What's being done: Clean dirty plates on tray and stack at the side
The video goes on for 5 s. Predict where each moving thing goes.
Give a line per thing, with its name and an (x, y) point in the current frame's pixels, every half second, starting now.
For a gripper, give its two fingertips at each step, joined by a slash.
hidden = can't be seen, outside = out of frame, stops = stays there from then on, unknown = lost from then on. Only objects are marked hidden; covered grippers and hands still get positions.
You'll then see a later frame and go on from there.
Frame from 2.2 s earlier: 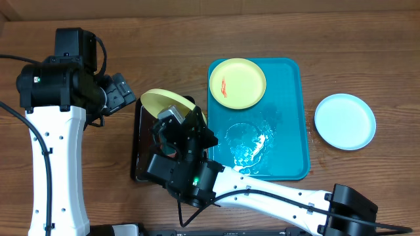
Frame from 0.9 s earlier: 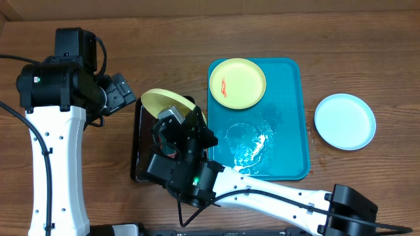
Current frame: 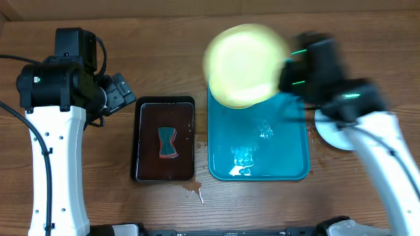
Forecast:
yellow plate: (247, 65) (334, 88) (347, 115) (345, 121) stops
yellow plate: (238, 83) (238, 83) (238, 83) (238, 83) (238, 83) (238, 84) (243, 90) (254, 98) (245, 124) (244, 129) (245, 129)
robot's left gripper: (90, 120)/(126, 98) (90, 120)/(126, 98) (90, 120)/(126, 98) (90, 120)/(126, 98) (90, 120)/(126, 98) (90, 120)/(126, 98) (90, 120)/(126, 98) (90, 120)/(126, 98) (109, 115)/(142, 94) (145, 122)/(174, 115) (157, 142)/(172, 138)
robot's right gripper: (286, 76)/(286, 76) (376, 114)/(376, 114) (370, 136)/(371, 138) (342, 95)/(353, 105) (263, 75)/(280, 76) (257, 82)/(269, 81) (271, 93)/(271, 93) (290, 100)/(290, 100) (275, 129)/(275, 129) (274, 129)/(288, 131) (275, 123)/(292, 125)

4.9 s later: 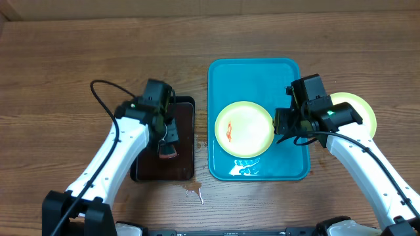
green and orange sponge: (168, 143) (167, 131) (165, 119) (164, 111) (164, 112) (175, 106) (202, 90) (223, 122) (232, 131) (230, 136) (222, 133)
robot's left gripper: (156, 141)/(172, 137) (165, 149)/(167, 149) (165, 133)/(165, 132) (163, 112)/(163, 112) (163, 114)/(163, 114) (164, 114)/(164, 114) (204, 99)/(205, 99) (230, 127)/(230, 127) (228, 127)/(228, 127) (233, 145)/(233, 145) (213, 135)/(213, 135)
robot's right gripper: (275, 123)/(292, 125) (274, 124)/(291, 126) (291, 119)/(308, 124) (277, 128)/(292, 132) (266, 131)/(280, 131) (270, 132)/(270, 132) stops

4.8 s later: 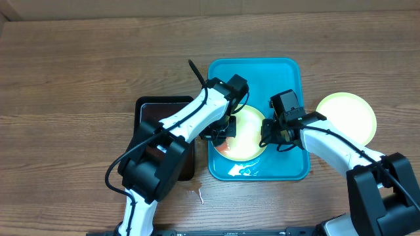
yellow plate: (240, 132) (240, 130) (239, 131) (239, 132) (238, 132) (238, 132) (238, 132) (241, 136) (215, 125) (190, 129) (181, 131)
green and orange sponge: (222, 138) (221, 125) (243, 130) (234, 142) (212, 130) (177, 110) (170, 128) (169, 144) (169, 143) hidden hidden
robot's left gripper: (216, 140)/(216, 140) (218, 126)/(218, 126) (249, 136)/(249, 136) (228, 146)/(229, 146) (208, 135)/(209, 135) (176, 109)/(176, 109) (163, 138)/(164, 138) (159, 146)/(170, 143) (110, 103)/(143, 85) (100, 101)/(135, 86) (99, 101)/(135, 86)
robot's right gripper: (269, 134)/(269, 134) (269, 134)/(269, 134) (269, 134)/(269, 134) (269, 134)/(269, 134) (267, 135)/(268, 135) (268, 135)/(268, 135) (268, 136)/(268, 136) (271, 139)/(271, 139) (259, 106)/(259, 106) (212, 120)/(212, 120) (215, 113)/(215, 113)

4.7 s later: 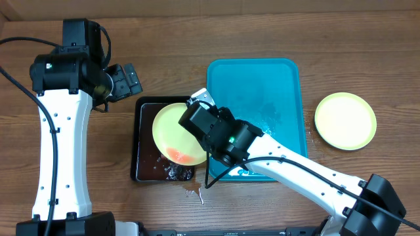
yellow plate: (184, 134) (180, 129) (176, 124) (174, 128) (174, 128) (174, 128) (175, 125) (202, 105) (295, 86) (345, 110) (345, 121)
robot's right gripper: (213, 120)/(213, 120) (212, 115)/(212, 115) (206, 121)/(206, 121) (202, 126)/(202, 126) (202, 126)/(202, 126) (202, 125)/(202, 125) (204, 123)/(204, 123) (235, 99)/(235, 99) (355, 92)/(356, 92) (367, 139)/(367, 139) (351, 123)/(359, 134)

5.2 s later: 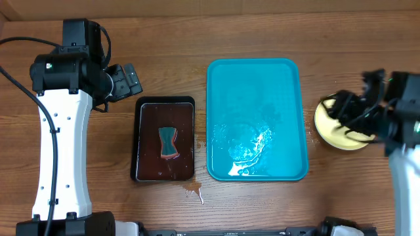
robot's left gripper: (100, 101)/(135, 86) (100, 101)/(135, 86) (100, 101)/(135, 86) (99, 101)/(135, 86) (100, 101)/(135, 86) (100, 101)/(135, 86) (102, 100)/(139, 86) (95, 111)/(137, 104) (110, 133)/(147, 131) (118, 140)/(151, 137) (118, 140)/(152, 137)
robot's right gripper: (319, 103)/(332, 109) (277, 120)/(305, 114) (297, 99)/(333, 92) (296, 137)/(329, 132) (293, 137)/(324, 131) stops

